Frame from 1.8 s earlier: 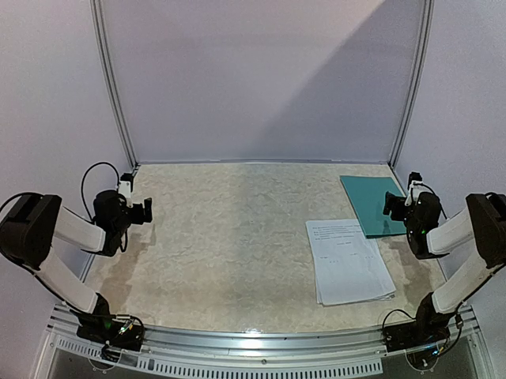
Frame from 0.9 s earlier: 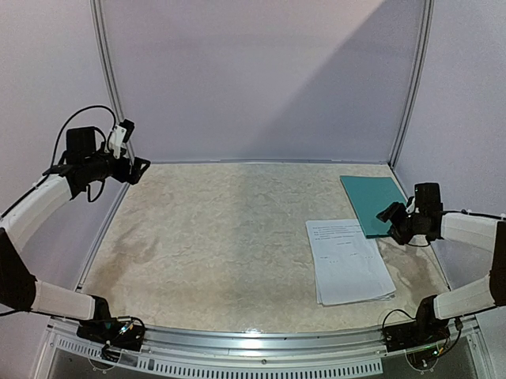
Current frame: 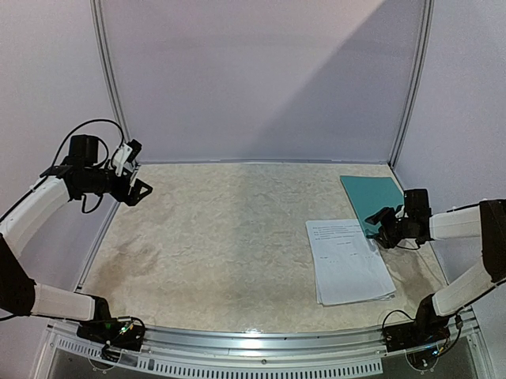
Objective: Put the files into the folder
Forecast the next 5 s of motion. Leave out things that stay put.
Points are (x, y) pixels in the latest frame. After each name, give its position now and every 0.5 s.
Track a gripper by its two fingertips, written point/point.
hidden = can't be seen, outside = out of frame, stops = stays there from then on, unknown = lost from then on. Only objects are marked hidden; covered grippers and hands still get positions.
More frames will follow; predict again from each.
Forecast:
teal folder: (380, 205) (380, 205) (380, 205) (378, 198) (377, 190) (375, 183) (373, 177) (371, 171) (344, 171) (331, 219) (331, 250)
robot's left gripper: (132, 175)/(151, 190) (133, 177)/(152, 192) (134, 178)/(153, 192) (134, 179)/(153, 194) (135, 179)/(153, 194) (135, 179)/(153, 194) (133, 179)/(152, 194) (132, 181)/(151, 196) (121, 176)/(143, 188) (110, 178)/(133, 188) (116, 185)/(137, 196)
robot's right gripper: (366, 219)/(373, 234) (368, 217)/(373, 233) (377, 219)/(383, 236) (372, 222)/(376, 236) (374, 214)/(377, 224) (379, 190)/(380, 198) (383, 174)/(384, 178) (380, 178)/(380, 178) (344, 136)/(344, 136) (252, 167)/(252, 167) (276, 199)/(287, 193)

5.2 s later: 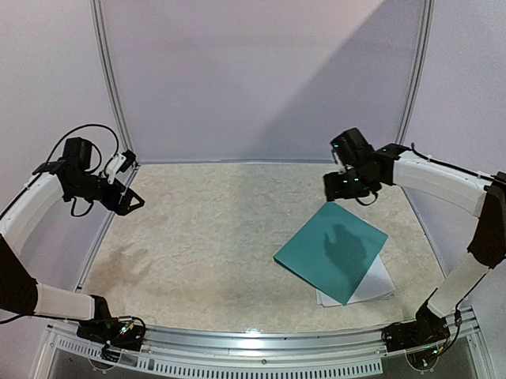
teal folder: (331, 250) (331, 250) (331, 250) (331, 250) (331, 250) (331, 250) (333, 249) (337, 245) (325, 187) (237, 168) (217, 204)
robot's left gripper: (126, 189)/(144, 203) (141, 196)/(155, 218) (178, 187)/(185, 221) (261, 236)/(250, 262) (283, 251)/(272, 271) (291, 249)/(283, 265) (293, 246)/(289, 258) (295, 241)/(295, 241) (286, 166)/(286, 166) (197, 159)/(197, 159) (171, 203)/(171, 203)
robot's right gripper: (323, 194)/(345, 191) (361, 221)/(384, 226) (340, 227)/(364, 230) (339, 224)/(363, 232) (343, 229)/(367, 238) (350, 224)/(373, 234) (355, 225)/(379, 235) (357, 220)/(381, 230) (389, 174)/(411, 192) (333, 188)/(355, 201) (252, 220)/(273, 234)

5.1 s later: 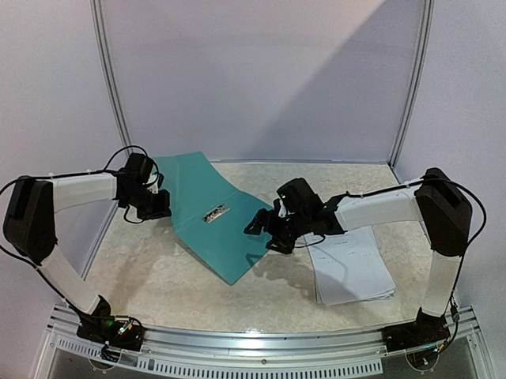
teal folder: (213, 215) (213, 226) (219, 232) (219, 232) (221, 233) (223, 235) (226, 238) (227, 239) (223, 241) stops
robot's left gripper: (170, 214)/(170, 214) (170, 224)/(170, 224) (154, 236)/(170, 228) (146, 182)/(161, 189) (133, 191)/(143, 201) (136, 208)/(142, 221) (137, 234)/(139, 249) (136, 261)/(138, 276) (128, 236)/(137, 256) (107, 229)/(124, 257) (107, 227)/(125, 254)
robot's right gripper: (246, 230)/(266, 245) (237, 253)/(259, 268) (232, 241)/(259, 245) (218, 223)/(240, 222) (207, 225)/(227, 221) (215, 234)/(236, 228) (228, 242)/(249, 235) (227, 244)/(247, 237) (233, 234)/(257, 226) (301, 236)/(330, 227) (304, 248)/(324, 239)

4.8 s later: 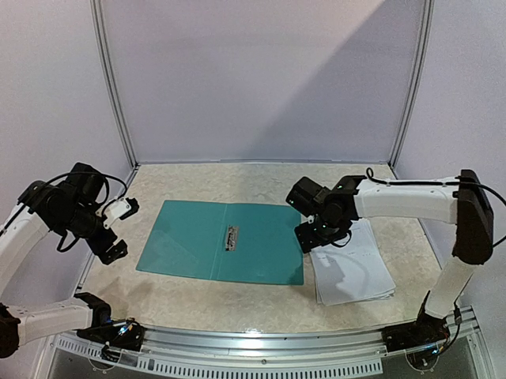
white sheet with sparse text: (347, 261) (347, 261) (353, 260) (353, 260) (353, 260) (353, 260) (353, 260) (353, 260) (352, 258) (353, 257) (356, 235)
robot's left gripper: (107, 228)/(125, 254) (111, 229)/(129, 255) (113, 220)/(131, 246) (147, 198)/(162, 221) (271, 213)/(283, 234) (307, 250)/(314, 269) (308, 254)/(315, 272) (310, 253)/(318, 271) (311, 253)/(318, 271) (311, 253)/(318, 271) (314, 247)/(321, 269)
robot's right gripper: (304, 244)/(327, 235) (307, 254)/(321, 247) (317, 252)/(317, 252) (327, 234)/(327, 234) (374, 240)/(390, 242) (375, 243)/(387, 246) (371, 244)/(387, 248) (370, 244)/(383, 248) (365, 240)/(375, 244) (370, 248)/(375, 250) (375, 232)/(375, 232)

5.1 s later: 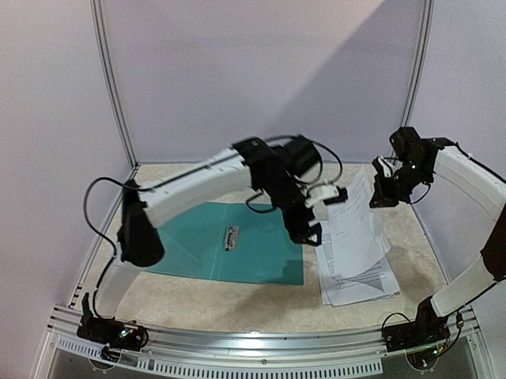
white sheet with sparse text: (357, 228) (304, 176) (198, 222) (186, 208) (191, 202) (193, 207) (194, 204) (192, 196) (202, 202) (215, 210) (213, 218)
robot's left gripper: (309, 217)/(317, 243) (171, 143)/(185, 155) (116, 141)/(123, 175) (132, 129)/(129, 175) (135, 125)/(131, 173) (151, 179)/(150, 181) (150, 184)/(150, 184) (153, 178)/(151, 192) (118, 179)/(129, 204) (109, 244)/(120, 266) (125, 251)/(132, 269)
robot's right gripper: (370, 206)/(370, 206) (294, 140)/(294, 140) (203, 217)/(203, 217) (205, 189)/(205, 189) (212, 184)/(212, 184) (216, 191)/(216, 191) (206, 202)/(218, 175) (210, 190)/(210, 190) (233, 179)/(233, 179) (227, 204)/(227, 204) (222, 215)/(222, 215)

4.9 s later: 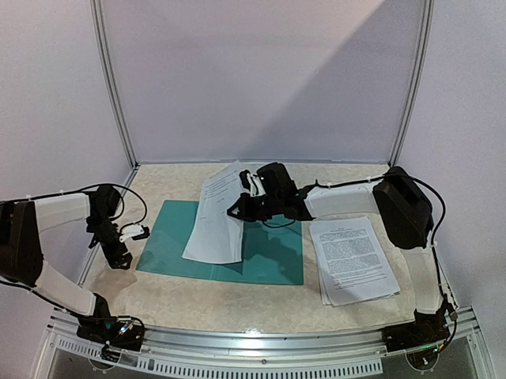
teal folder: (223, 241) (223, 241) (223, 241) (223, 241) (230, 241) (237, 242) stops
white sheet with sparse text: (217, 216) (201, 224) (191, 226) (187, 230) (190, 237) (195, 241) (200, 232) (192, 237) (193, 241) stops
robot's left gripper: (119, 248)/(128, 268) (134, 252)/(141, 267) (141, 256)/(147, 270) (137, 239)/(144, 246) (136, 244)/(141, 250) (153, 246)/(157, 252) stops
robot's right gripper: (227, 214)/(227, 214) (211, 226)/(211, 226) (201, 221)/(201, 221) (199, 229)/(199, 229) (200, 232)/(200, 232) (208, 240)/(209, 240) (214, 228)/(214, 228) (205, 235)/(205, 235) (207, 240)/(208, 240) (212, 242)/(221, 246) (219, 258)/(220, 258)

